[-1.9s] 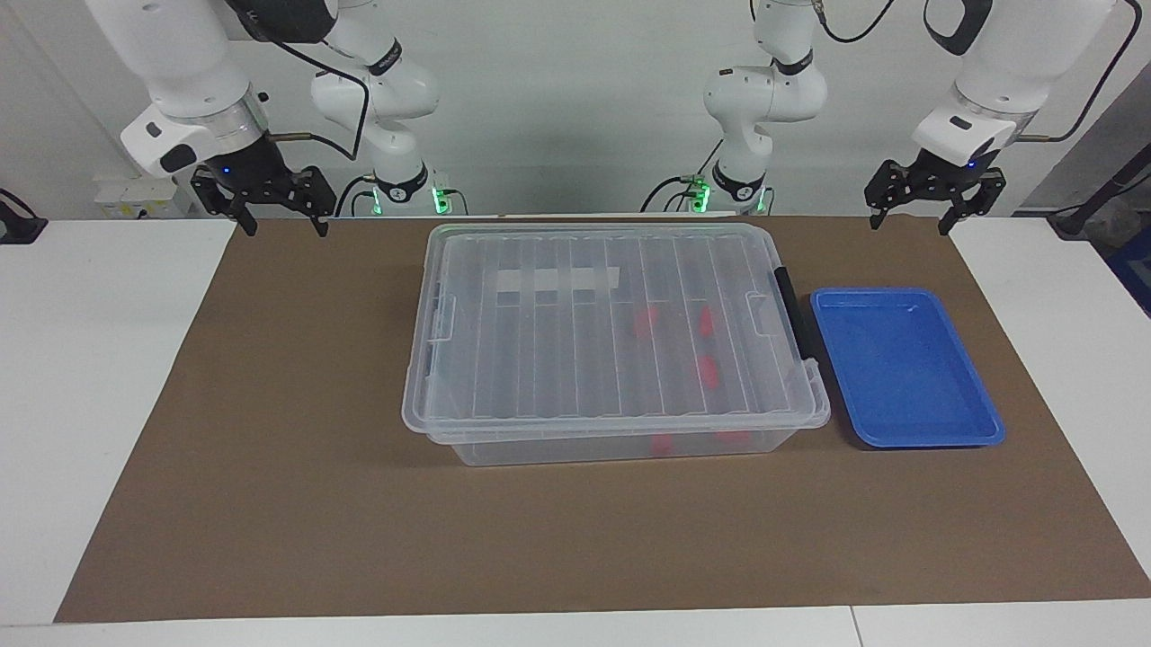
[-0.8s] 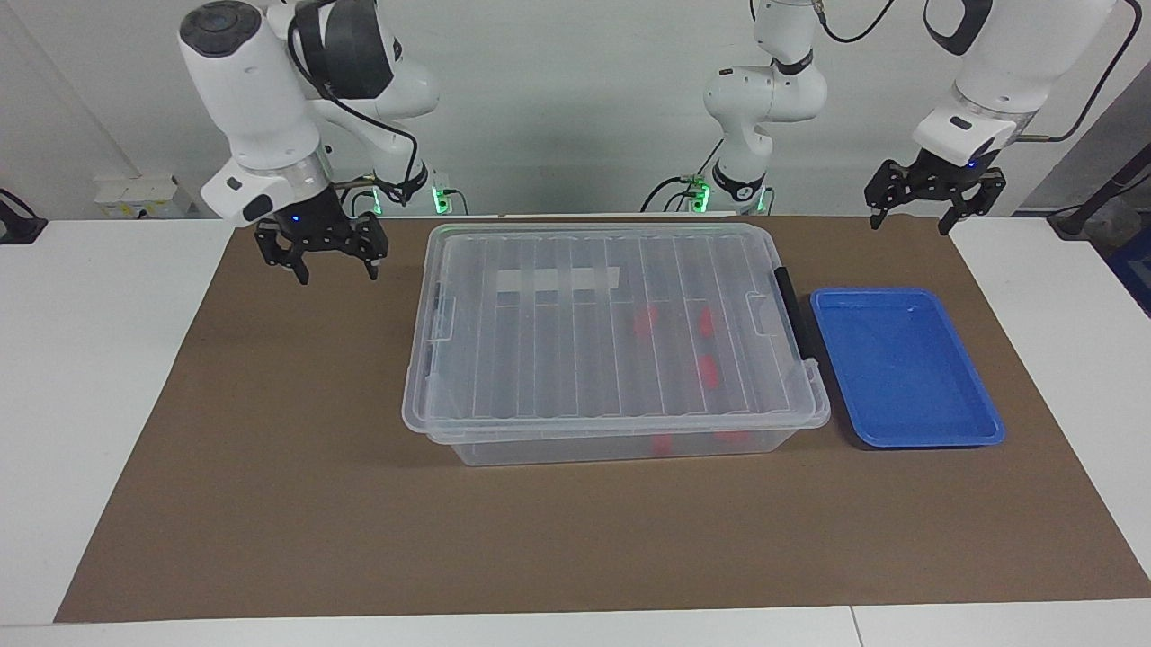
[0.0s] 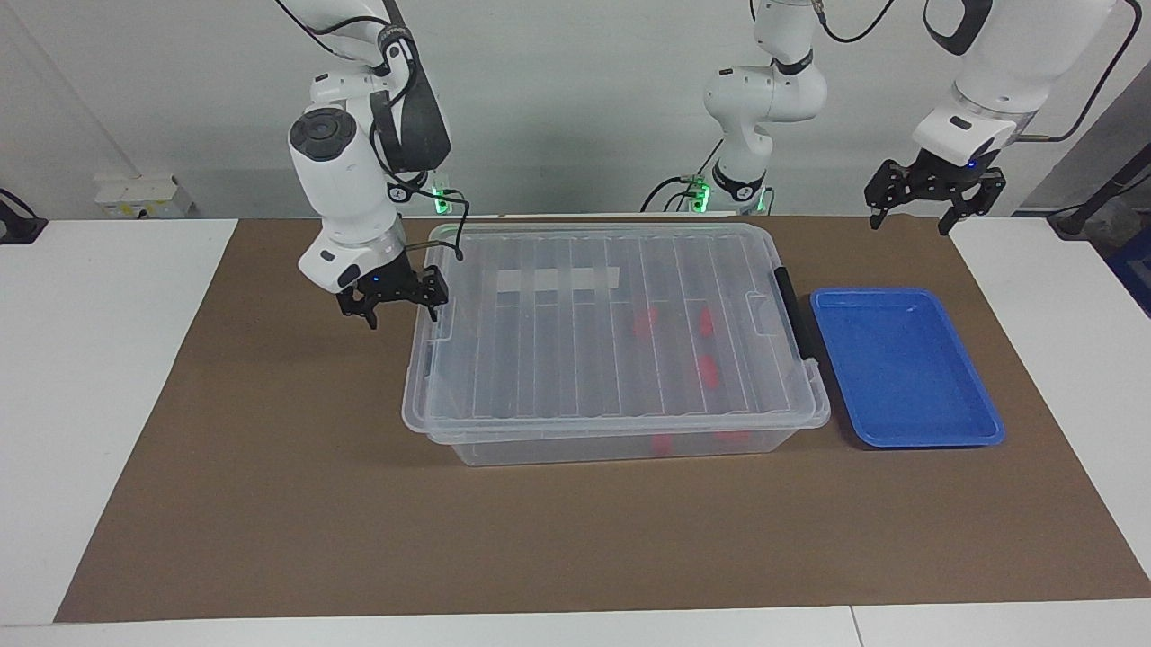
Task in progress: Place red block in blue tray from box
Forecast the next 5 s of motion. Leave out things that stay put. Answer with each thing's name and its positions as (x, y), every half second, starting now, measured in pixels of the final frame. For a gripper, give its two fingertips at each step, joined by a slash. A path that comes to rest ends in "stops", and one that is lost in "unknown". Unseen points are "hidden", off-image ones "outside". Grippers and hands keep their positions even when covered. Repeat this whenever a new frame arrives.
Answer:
clear plastic lid: (608, 322) (608, 322) (606, 322) (595, 322) (577, 322) (557, 322) (548, 322) (528, 322) (507, 322) (492, 322) (476, 322)
robot's left gripper: (879, 224)/(942, 229) (879, 224)/(942, 229) (879, 224)/(942, 229) (879, 224)/(942, 229) (879, 224)/(942, 229) (879, 224)/(942, 229) (879, 224)/(942, 229) (879, 224)/(942, 229) (878, 224)/(942, 229) (873, 228)/(935, 228) (830, 239)/(887, 230)
robot's right gripper: (377, 325)/(432, 318) (377, 326)/(432, 320) (371, 328)/(427, 322) (358, 330)/(414, 325) (340, 331)/(397, 329) (322, 332)/(378, 332) (307, 331)/(362, 332) (284, 329)/(341, 331) (269, 326)/(326, 329) (255, 323)/(312, 326) (239, 321)/(296, 323)

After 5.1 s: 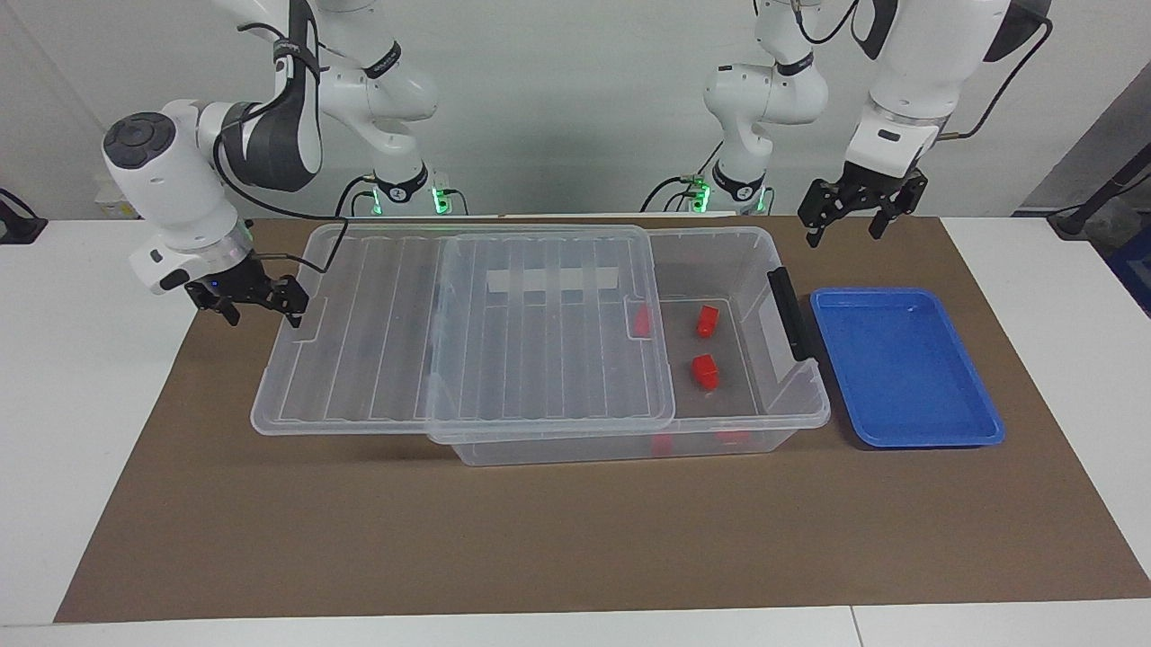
red block: (705, 372) (705, 372) (705, 372) (705, 372) (705, 372) (705, 372) (705, 372) (707, 372) (717, 367) (740, 352) (778, 323)
robot's left gripper: (819, 242)/(877, 233) (768, 275)/(819, 262) (721, 312)/(766, 297) (688, 334)/(732, 320) (687, 348)/(729, 334) (683, 367)/(725, 353) (682, 372)/(724, 359) (690, 375)/(714, 368) (699, 373)/(715, 369) (727, 351)/(745, 347) (749, 316)/(769, 312)
robot's right gripper: (238, 321)/(295, 323) (230, 319)/(287, 322) (222, 318)/(279, 321) (218, 317)/(275, 320) (212, 310)/(271, 313) (193, 276)/(256, 279) (198, 234)/(262, 237) (205, 231)/(270, 234) (216, 234)/(281, 235) stops

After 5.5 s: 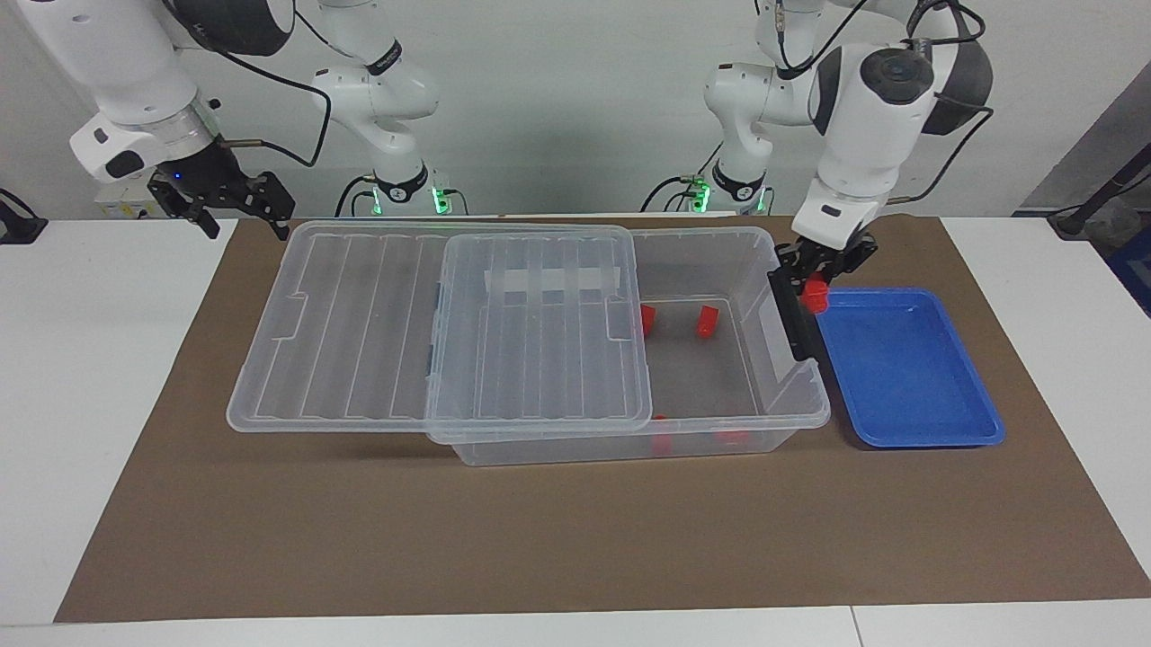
red block: (817, 295) (918, 283) (959, 289) (940, 310) (924, 329) (914, 344) (891, 369) (884, 374) stops
robot's left gripper: (844, 282)/(865, 281) (919, 274)/(942, 274) (951, 279)/(973, 279) (925, 306)/(943, 304) (908, 328)/(925, 325) (897, 348)/(913, 344) (876, 370)/(891, 367) (870, 373)/(886, 369) (871, 373)/(887, 370) (869, 372)/(888, 370) (858, 364)/(903, 360)
robot's right gripper: (218, 234)/(283, 235) (221, 234)/(286, 236) (220, 238)/(285, 240) (221, 239)/(286, 240) (221, 239)/(286, 240) (221, 239)/(286, 240) (222, 239)/(287, 241) (219, 254)/(282, 255) (199, 294)/(210, 294) (208, 338)/(209, 338) (237, 345)/(238, 345)

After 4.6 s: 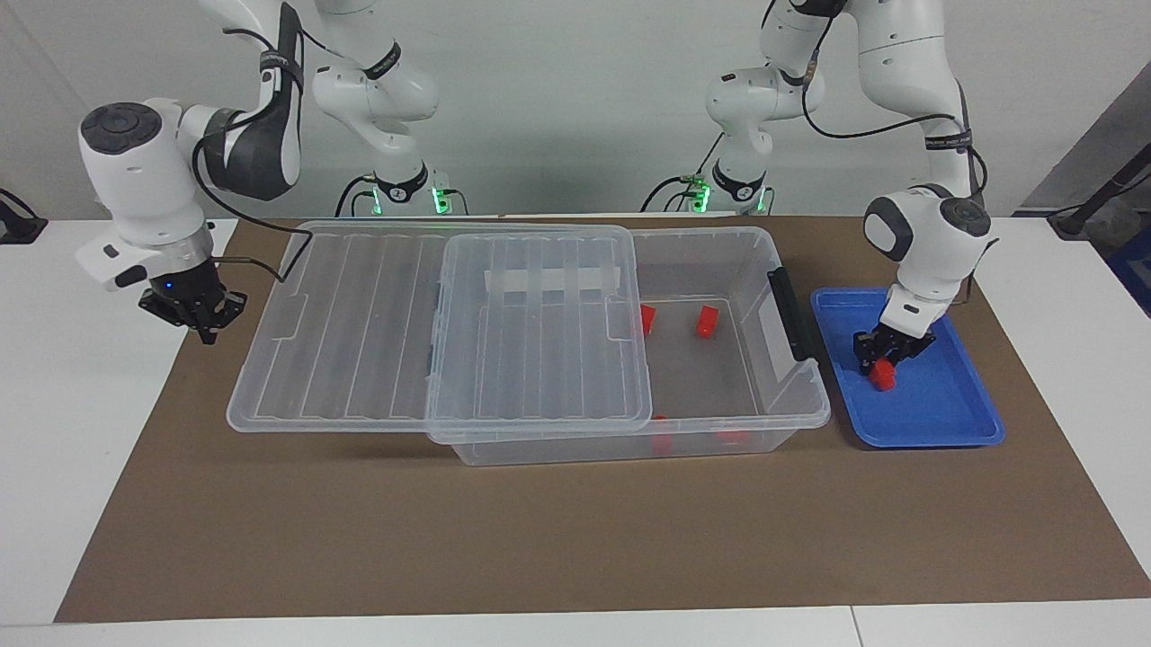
clear plastic lid: (451, 322) (452, 322) (478, 322) (513, 322) (546, 322) (569, 322) (586, 322) (593, 322) (598, 322) (606, 322) (608, 322)
robot's left gripper: (865, 372)/(890, 369) (862, 361)/(907, 357) (878, 328)/(926, 325) (891, 281)/(943, 279) (892, 253)/(947, 251) (812, 255)/(870, 251) (793, 253)/(849, 249) (805, 254)/(860, 249) (804, 260)/(857, 252) (807, 256)/(861, 248) (812, 268)/(865, 258)
robot's right gripper: (217, 342)/(218, 342) (242, 346)/(243, 346) (274, 349)/(275, 349) (314, 350)/(314, 350) (352, 348)/(353, 348) (377, 345)/(377, 345) (393, 343)/(393, 343) (400, 342)/(401, 342) (402, 341)/(403, 341) (412, 340)/(412, 340) (412, 340)/(413, 340)

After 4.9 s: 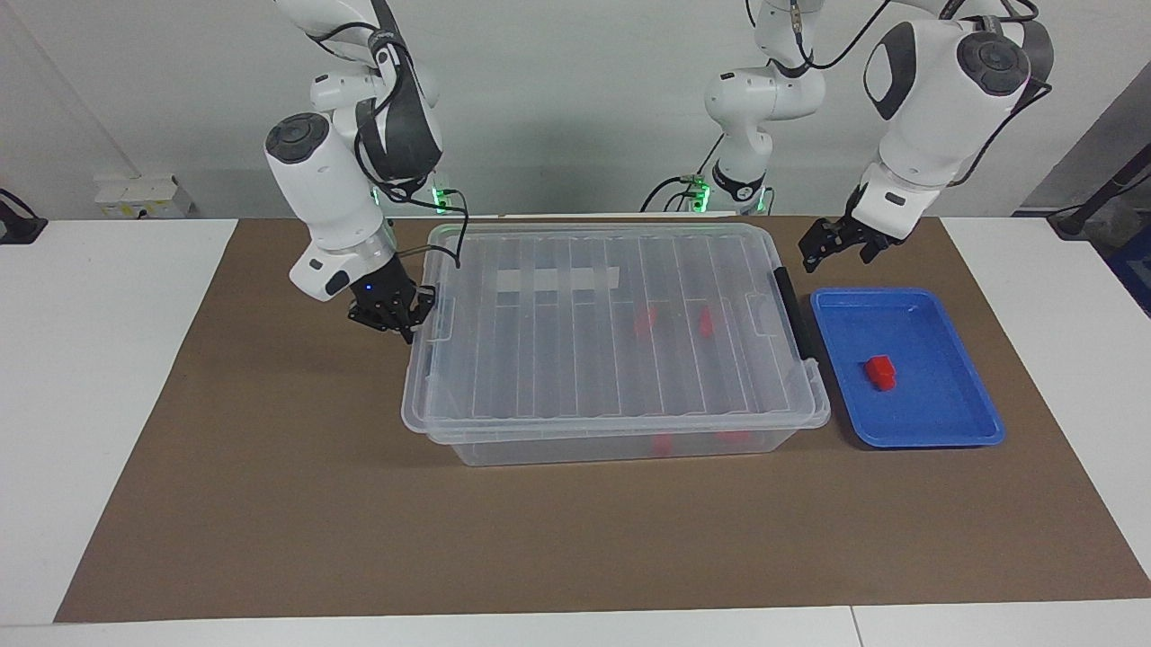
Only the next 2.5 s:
robot's left gripper: (811, 268)/(864, 259) (841, 262)/(898, 261) (869, 260)/(928, 259) (853, 255)/(913, 254) stops
robot's right gripper: (412, 340)/(413, 340) (380, 334)/(380, 334) (294, 283)/(303, 283) (226, 238)/(282, 241) (225, 230)/(288, 233) (229, 230)/(293, 233)

